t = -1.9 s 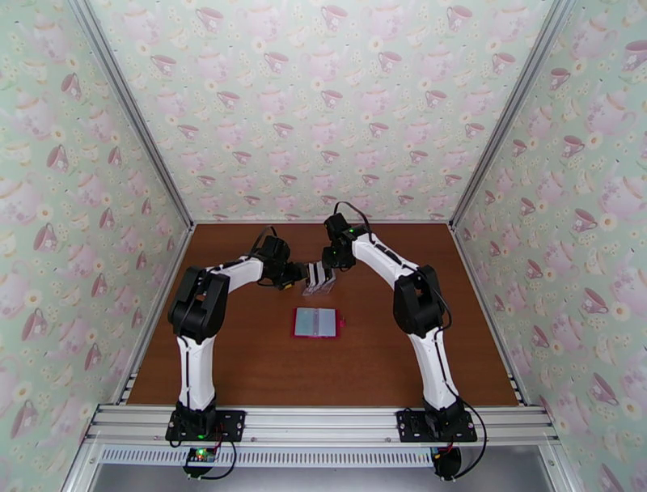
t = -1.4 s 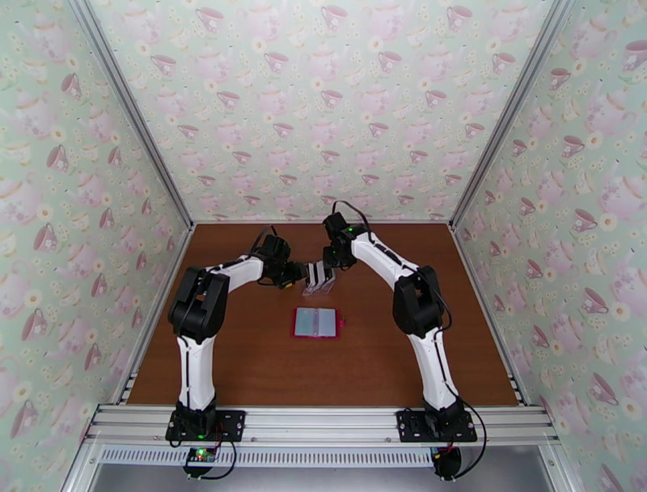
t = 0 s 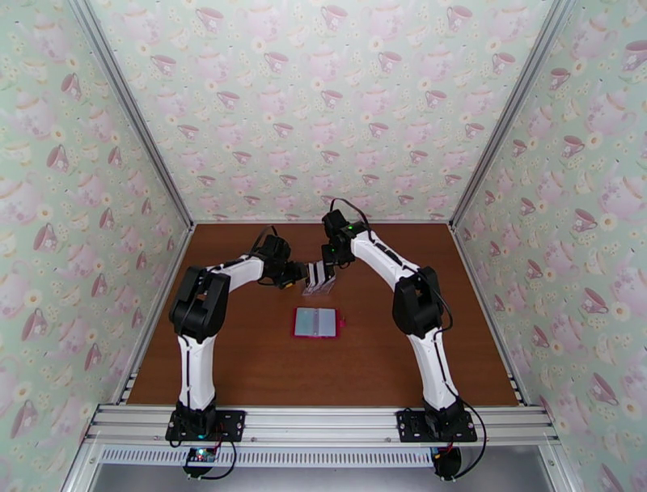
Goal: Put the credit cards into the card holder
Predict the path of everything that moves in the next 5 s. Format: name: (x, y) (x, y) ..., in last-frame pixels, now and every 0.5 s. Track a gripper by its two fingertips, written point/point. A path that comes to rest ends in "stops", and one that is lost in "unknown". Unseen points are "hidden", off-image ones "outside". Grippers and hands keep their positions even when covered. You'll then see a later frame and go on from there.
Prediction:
black credit card: (329, 271) (329, 271) (328, 271) (327, 272) (327, 272) (327, 272) (327, 270) (327, 268) (325, 287) (321, 318) (317, 321)
left gripper: (307, 270)/(305, 277) (307, 270)/(305, 277) (307, 270)/(305, 277) (307, 270)/(305, 277) (306, 270)/(304, 277) (305, 272)/(303, 279) (303, 275)/(301, 282) (301, 278)/(299, 285) (301, 294)/(299, 299) (301, 314)/(299, 319) (302, 314)/(300, 319)
right gripper: (322, 259)/(329, 264) (321, 260)/(328, 264) (318, 260)/(326, 265) (318, 262)/(325, 266) (319, 265)/(324, 268) (322, 265)/(325, 268) (325, 265)/(327, 268) (328, 264)/(330, 268) (330, 282)/(332, 286) (328, 310)/(329, 314) (325, 314)/(326, 318)

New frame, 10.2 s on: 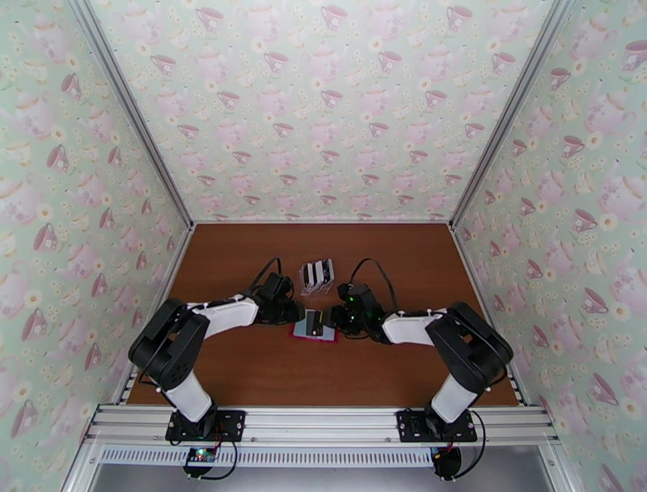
right gripper: (321, 317)/(322, 322) (316, 321)/(317, 326) (314, 321)/(315, 326) (316, 321)/(317, 326) (317, 321)/(318, 326) (314, 321)/(315, 326) (311, 321)/(312, 326) (310, 320)/(311, 325) (310, 319)/(312, 325) stops

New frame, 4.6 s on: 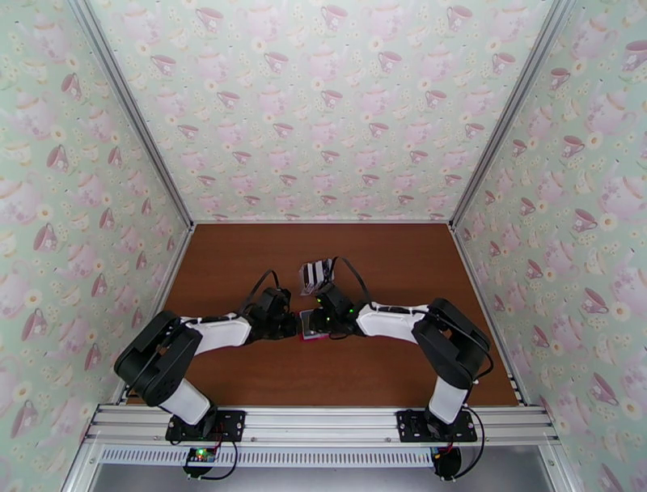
right gripper: (308, 319)/(311, 325) (307, 315)/(310, 321) (323, 313)/(326, 319) (344, 313)/(346, 319) (342, 316)/(344, 322) (339, 316)/(342, 322) (338, 313)/(340, 319) (337, 310)/(339, 316) (331, 309)/(333, 315) (316, 310)/(318, 316) (304, 315)/(306, 320)

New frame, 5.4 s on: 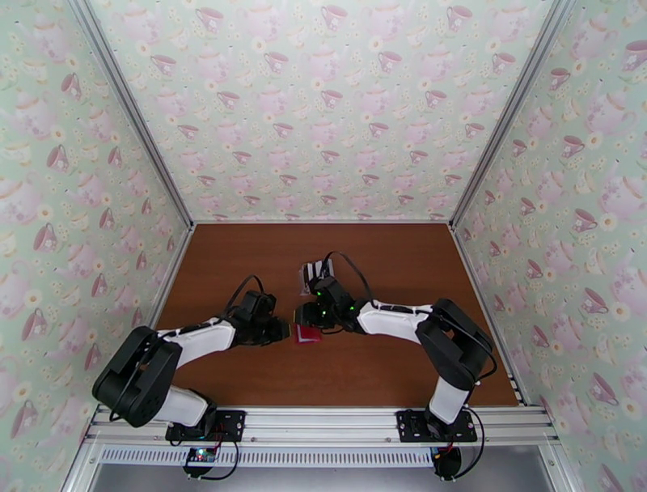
red card holder: (307, 326) (304, 326) (304, 326) (303, 326) (302, 326) (302, 326) (302, 326) (298, 325) (294, 324) (294, 322) (302, 316)
right gripper: (294, 315)/(296, 321) (285, 313)/(288, 320) (283, 313)/(287, 321) (282, 313)/(286, 321) (280, 313)/(285, 322) (307, 309)/(309, 316) (307, 316)/(310, 323) (300, 316)/(303, 324) (298, 313)/(300, 323) (298, 312)/(297, 321) (303, 309)/(303, 316)

